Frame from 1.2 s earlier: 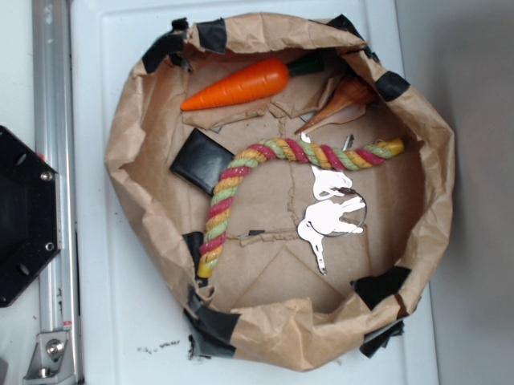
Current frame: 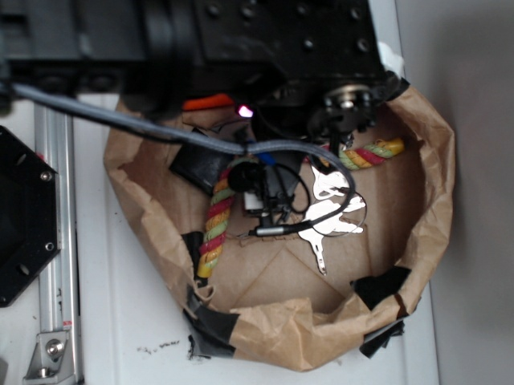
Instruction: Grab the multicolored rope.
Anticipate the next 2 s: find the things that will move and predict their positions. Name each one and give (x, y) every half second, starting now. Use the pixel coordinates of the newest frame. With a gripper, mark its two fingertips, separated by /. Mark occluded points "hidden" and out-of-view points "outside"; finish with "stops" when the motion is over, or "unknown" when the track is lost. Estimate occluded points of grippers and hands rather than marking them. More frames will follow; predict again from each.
multicolored rope: (263, 154) (265, 155) (262, 150) (253, 138) (249, 135)
black robot gripper: (281, 108)/(269, 170) (281, 127)/(273, 165) (276, 133)/(269, 157) (260, 120)/(254, 146) (247, 112)/(240, 143)

